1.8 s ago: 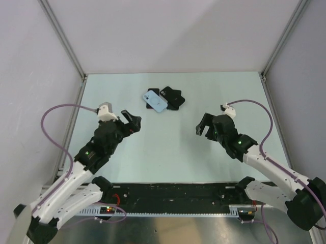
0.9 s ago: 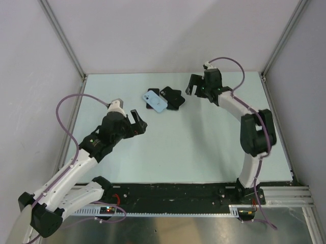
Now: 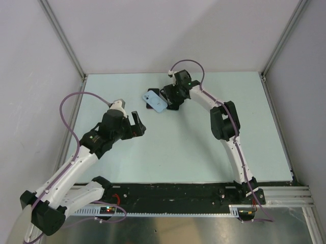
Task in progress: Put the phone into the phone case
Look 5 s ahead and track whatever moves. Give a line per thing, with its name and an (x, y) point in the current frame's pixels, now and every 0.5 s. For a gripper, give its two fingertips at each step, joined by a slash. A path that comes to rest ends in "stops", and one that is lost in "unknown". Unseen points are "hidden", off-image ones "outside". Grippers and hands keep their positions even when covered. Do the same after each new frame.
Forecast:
black phone case: (173, 97) (173, 96) (174, 98) (176, 104) (163, 123) (155, 136) (155, 136) (157, 136) (155, 133) (160, 133) (161, 133)
robot's left gripper: (128, 131)/(144, 127) (129, 131)/(145, 128) (129, 132)/(145, 128) (130, 133)/(146, 129) (133, 136)/(148, 130) (136, 137)/(150, 130) (148, 133)/(159, 125) (154, 128)/(154, 128) (154, 125)/(154, 125) (152, 128)/(166, 123) (131, 119)/(145, 111)
robot's right gripper: (170, 103)/(183, 98) (171, 104)/(183, 97) (173, 102)/(184, 98) (175, 110)/(185, 111) (155, 136)/(160, 142) (157, 135)/(159, 145) (158, 135)/(160, 145) (158, 137)/(161, 146) (172, 130)/(182, 136) (180, 121)/(194, 124) (172, 97)/(186, 99)

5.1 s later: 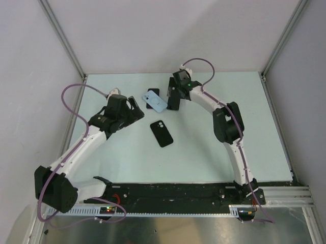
black phone case: (161, 133) (161, 133) (161, 133) (161, 133) (161, 133) (161, 133) (161, 133) (161, 133) (158, 145) (157, 147) (157, 147)
black phone: (174, 100) (174, 100) (174, 100) (174, 100) (175, 101) (180, 108) (183, 115) stops
robot's left gripper: (128, 122)/(143, 114) (127, 123)/(141, 115) (127, 123)/(142, 115) (128, 124)/(142, 117) (131, 129)/(145, 121) (140, 120)/(152, 118) (145, 125)/(154, 126) (150, 126)/(150, 126) (143, 140)/(143, 140) (141, 143)/(146, 141) (135, 139)/(145, 134)
robot's right gripper: (171, 94)/(185, 97) (170, 99)/(185, 99) (168, 102)/(183, 100) (168, 103)/(181, 102) (168, 104)/(181, 103) (176, 115)/(188, 113) (185, 132)/(196, 130) (179, 121)/(194, 120) (175, 114)/(190, 112) (176, 116)/(191, 115) (177, 117)/(189, 115)

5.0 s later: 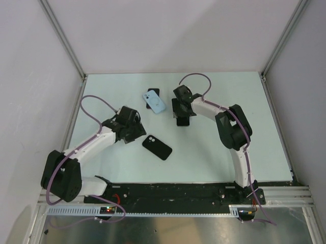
black phone: (183, 114) (177, 122) (172, 131) (161, 141) (157, 145) stops
robot's left gripper: (134, 139)/(145, 134) (133, 145)/(143, 140) (135, 145)/(144, 139) (129, 144)/(137, 137) (127, 143)/(134, 136) (126, 143)/(134, 136) (127, 144)/(135, 137) (129, 134)/(138, 127) (135, 134)/(141, 130) (140, 134)/(145, 132) (142, 134)/(147, 132)
robot's right gripper: (177, 117)/(189, 116) (175, 127)/(186, 125) (167, 134)/(178, 131) (157, 144)/(166, 137) (153, 150)/(161, 140) (152, 150)/(160, 140) (152, 150)/(162, 138) (158, 145)/(169, 135) (164, 141)/(172, 137) (167, 151)/(177, 149) (162, 151)/(173, 150)

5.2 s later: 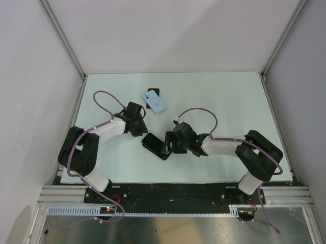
robot's left gripper: (143, 134)/(147, 132) (146, 135)/(150, 133) (144, 135)/(150, 133) (138, 134)/(146, 131) (138, 136)/(145, 134) (139, 137)/(145, 135) (140, 139)/(144, 138) (142, 140)/(143, 140) (144, 139)/(144, 139) (146, 136)/(146, 136) (143, 138)/(148, 136)
robot's right gripper: (162, 151)/(172, 151) (164, 150)/(171, 150) (165, 148)/(172, 148) stops

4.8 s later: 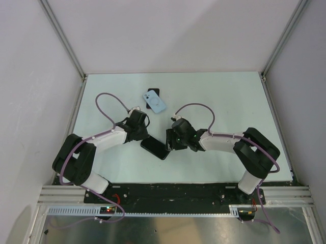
robot's left gripper: (145, 137)/(148, 136) (138, 142)/(147, 139) (141, 143)/(146, 142) (142, 143)/(146, 143) (145, 145)/(149, 144) (145, 142)/(152, 141) (145, 143)/(151, 143) (146, 142)/(148, 143) (146, 143)/(146, 143) (147, 141)/(147, 141) (148, 140)/(151, 140)
robot's right gripper: (166, 147)/(174, 146) (164, 150)/(175, 150) (162, 150)/(170, 151) (163, 147)/(171, 149) (166, 137)/(177, 138) (168, 150)/(178, 151) (167, 149)/(175, 150) (170, 147)/(174, 147) (170, 147)/(174, 147) (170, 147)/(175, 147) (171, 135)/(179, 134)

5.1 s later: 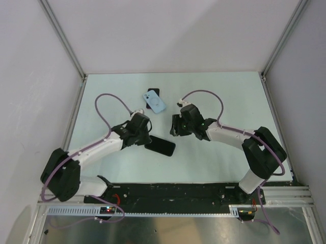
black phone case: (160, 145) (160, 146) (161, 146) (164, 148) (166, 149) (167, 149) stops
black phone: (160, 145) (160, 146) (161, 146) (164, 148) (166, 149) (167, 149) stops
robot's left gripper: (148, 141)/(150, 141) (145, 155)/(145, 155) (147, 145)/(147, 145) (154, 140)/(154, 140) (159, 139)/(159, 139) (161, 140)/(161, 140) stops
robot's right gripper: (171, 133)/(177, 132) (171, 134)/(172, 134) (174, 145)/(175, 145) (176, 150)/(178, 150) (173, 132)/(178, 132) (174, 135)/(177, 135) (176, 137)/(182, 137) (175, 137)/(178, 137) (176, 138)/(178, 138) stops

